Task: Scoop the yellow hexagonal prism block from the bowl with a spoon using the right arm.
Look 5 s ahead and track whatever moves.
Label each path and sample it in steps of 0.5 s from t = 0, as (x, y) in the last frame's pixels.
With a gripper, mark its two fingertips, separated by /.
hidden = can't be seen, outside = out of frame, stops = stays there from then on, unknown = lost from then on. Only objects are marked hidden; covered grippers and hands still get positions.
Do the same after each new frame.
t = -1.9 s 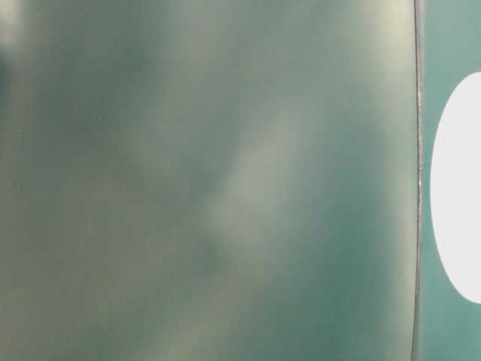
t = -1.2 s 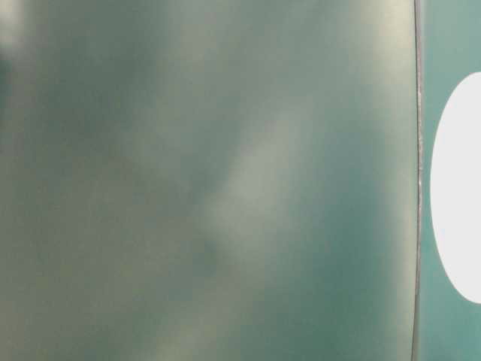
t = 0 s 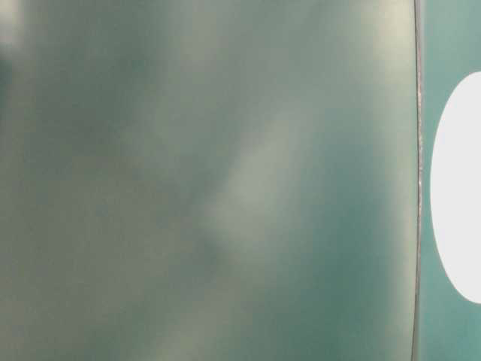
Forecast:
red plastic spoon: hidden hidden hidden hidden hidden hidden hidden (421, 35) (392, 53) (419, 74) (431, 94)
robot's right gripper: outside outside outside outside outside outside outside outside outside/(341, 8) (369, 39)/(366, 52) (396, 84)/(392, 91)

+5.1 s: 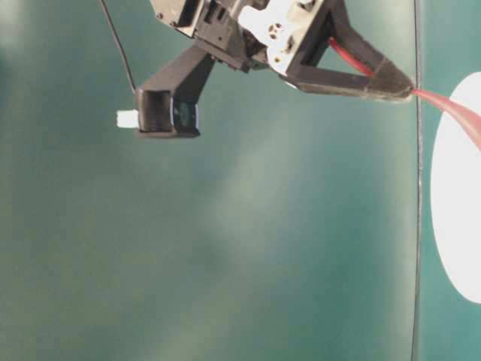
red plastic spoon: (434, 100) (427, 82) (444, 102) (449, 135) (453, 161) (451, 159) (452, 162) (454, 162) (455, 148) (455, 143) (455, 143)
yellow hexagonal block: hidden hidden hidden hidden (479, 244) hidden (479, 271) (476, 269) hidden hidden hidden
robot's right gripper: (407, 88)/(402, 95) (446, 91)/(436, 97) (459, 118)/(446, 120) (436, 155)/(424, 151) (445, 155)/(431, 149) (446, 165)/(429, 158) (445, 167)/(430, 158) (447, 168)/(430, 159) (470, 167)/(451, 158) (468, 171)/(449, 162) (468, 171)/(449, 162)

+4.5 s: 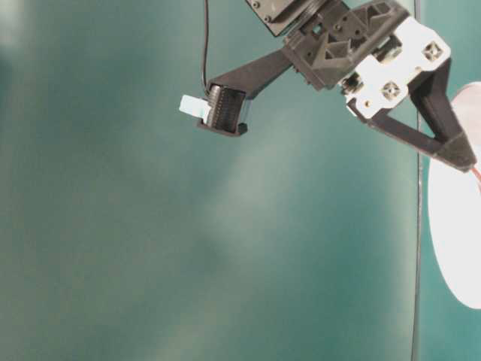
red plastic spoon: (455, 143) (455, 143) (455, 141) (450, 117) (451, 83) (438, 86) (416, 109) (382, 135) (334, 158) (297, 160) (285, 156)
yellow hexagonal block: hidden hidden hidden hidden hidden hidden hidden (385, 187) (334, 212) (295, 213) (282, 207)
robot's right gripper: (469, 171)/(450, 162) (468, 171)/(448, 162) (468, 171)/(449, 162) (472, 151)/(452, 144) (469, 90)/(454, 86) (446, 68)/(434, 68) (430, 64)/(419, 66) (355, 93)/(346, 99) (296, 128)/(292, 130) (265, 127)/(264, 127) (255, 119)/(256, 120)

